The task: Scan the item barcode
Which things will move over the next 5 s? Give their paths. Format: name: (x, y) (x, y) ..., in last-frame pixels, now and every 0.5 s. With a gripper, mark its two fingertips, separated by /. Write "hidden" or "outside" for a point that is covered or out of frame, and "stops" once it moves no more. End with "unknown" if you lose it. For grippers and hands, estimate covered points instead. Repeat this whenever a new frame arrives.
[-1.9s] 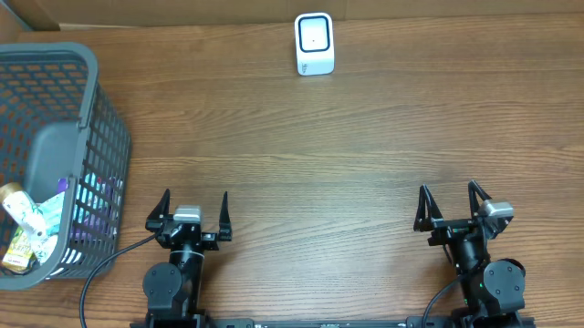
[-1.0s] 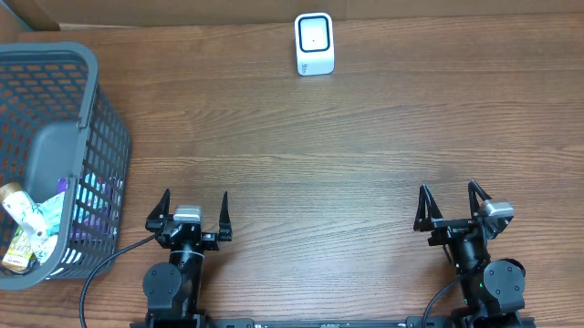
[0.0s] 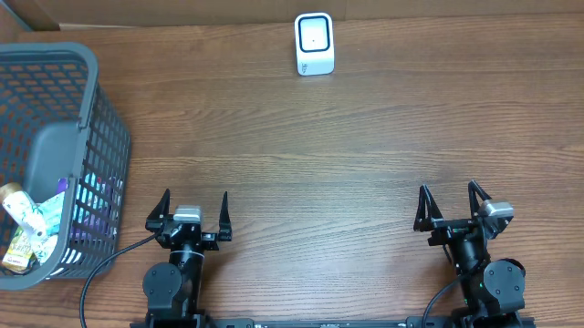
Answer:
robot's left gripper: (170, 192)/(220, 195) (170, 192)/(220, 195) (170, 192)/(220, 195) (170, 192)/(220, 195) (170, 192)/(220, 195) (170, 192)/(220, 195) (167, 190)/(218, 192) (155, 157)/(212, 163) (139, 97)/(203, 109) (143, 75)/(206, 94) (99, 92)/(161, 80)
robot's right gripper: (423, 187)/(468, 183) (423, 187)/(468, 183) (423, 187)/(468, 183) (423, 187)/(468, 183) (423, 187)/(468, 183) (423, 187)/(468, 183) (420, 189)/(465, 184) (435, 190)/(483, 183) (442, 164)/(497, 156) (411, 131)/(464, 126) (393, 136)/(440, 135)

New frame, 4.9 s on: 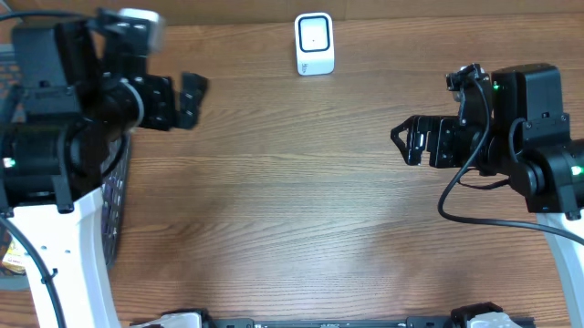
teal wipes packet: hidden (64, 208) (64, 208) (73, 204) (71, 206) (70, 189) (75, 173) (83, 163) hidden hidden (60, 80)
robot's left gripper: (141, 74)/(203, 83) (3, 183)/(35, 128) (37, 203)/(57, 154) (71, 217)/(85, 179) (72, 200)/(72, 200) (35, 156)/(35, 156) (25, 127)/(30, 121) (32, 162)/(60, 118) (70, 174)/(92, 137) (96, 164)/(96, 163) (24, 95)/(25, 93)
robot's right gripper: (393, 136)/(440, 135) (393, 140)/(440, 139) (394, 143)/(441, 142) (394, 144)/(442, 143) (394, 144)/(442, 143) (394, 145)/(442, 145) (394, 146)/(442, 145) (395, 147)/(442, 147) (395, 150)/(442, 150) stops

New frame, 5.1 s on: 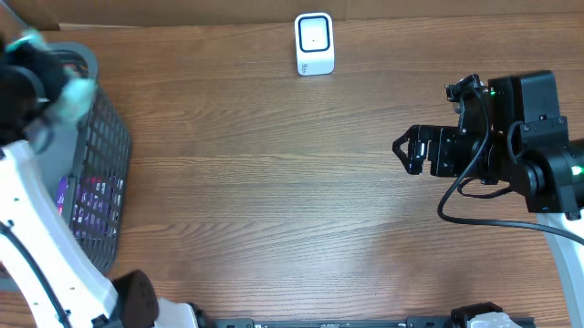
teal wipes packet: (60, 80) (284, 117) (346, 159) stops
robot's left gripper: (52, 75)/(54, 74) (287, 116)/(288, 115) (347, 155)/(375, 154) (234, 66)/(271, 58) (78, 93)/(110, 68) (62, 155)/(92, 126) (36, 183)/(62, 146) (57, 204)/(83, 161) (75, 219)/(96, 178) (78, 212)/(98, 172) (93, 219)/(115, 183)

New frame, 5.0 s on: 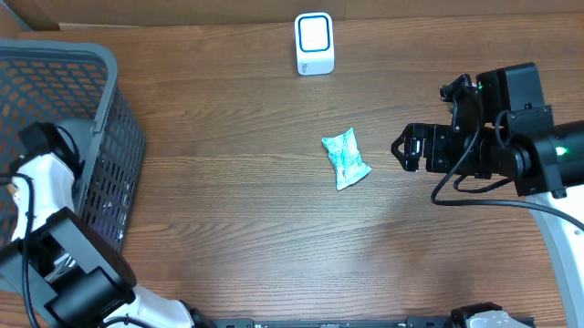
purple pack: (94, 210) (94, 206) (96, 209) (94, 202) (40, 136) (170, 131) (285, 148) (303, 169) stops
robot's left gripper: (93, 219)/(115, 183) (75, 192)/(99, 151) (93, 205)/(116, 167) (102, 190)/(102, 189) (29, 124)/(29, 123) (203, 84)/(204, 84) (301, 152)/(308, 153) (274, 129)/(301, 129) (54, 156)/(89, 121) (31, 233)/(55, 188) (52, 236)/(66, 219)

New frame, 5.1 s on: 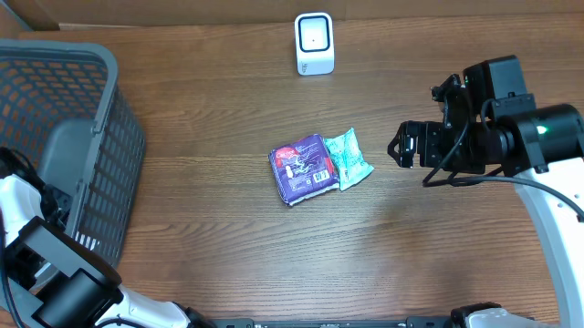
white tube with gold cap: hidden (38, 157) (135, 59) (236, 149) (258, 168) stops
green and yellow pouch: hidden (37, 222) (37, 222) (37, 222) (37, 222) (37, 222) (37, 222) (37, 222) (37, 222) (44, 218) (47, 196)
robot's left gripper: (56, 229)/(59, 226) (37, 161)/(37, 161) (137, 71)/(138, 71) (253, 158)/(253, 158) (257, 174)/(269, 171) (123, 93)/(155, 75) outside/(11, 182) (16, 220)/(40, 203) (14, 210)/(45, 201) (35, 213)/(75, 201) (53, 200)/(55, 199)

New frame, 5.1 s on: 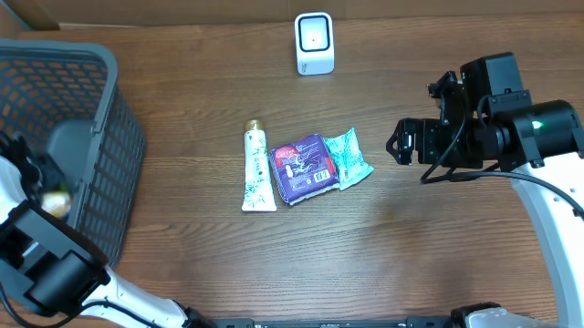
teal wipes packet: (348, 159) (348, 159) (348, 159) (353, 159) (362, 159) (361, 159) (364, 159) (384, 163) (400, 167) (399, 169) (399, 173)
purple pack: (303, 169) (303, 169) (304, 169) (310, 170) (317, 170) stops
white tube with gold cap: (258, 169) (258, 169) (259, 169) (264, 168) (271, 167) stops
green and yellow pouch: (47, 191) (158, 116) (225, 135) (238, 172) stops
robot's left gripper: (50, 186)/(51, 185) (104, 41)/(106, 41) (227, 137)/(229, 137) (222, 171)/(261, 164) (208, 83)/(259, 77) (202, 88)/(254, 82) (168, 74)/(226, 65) stops
robot's right gripper: (388, 149)/(435, 152) (388, 148)/(435, 151) (388, 148)/(435, 151) (387, 143)/(434, 145) (381, 138)/(412, 140) (364, 159)/(387, 159) (373, 161)/(373, 161) (409, 173)/(410, 173) (379, 140)/(412, 129) (389, 158)/(412, 148) (397, 165)/(434, 171)

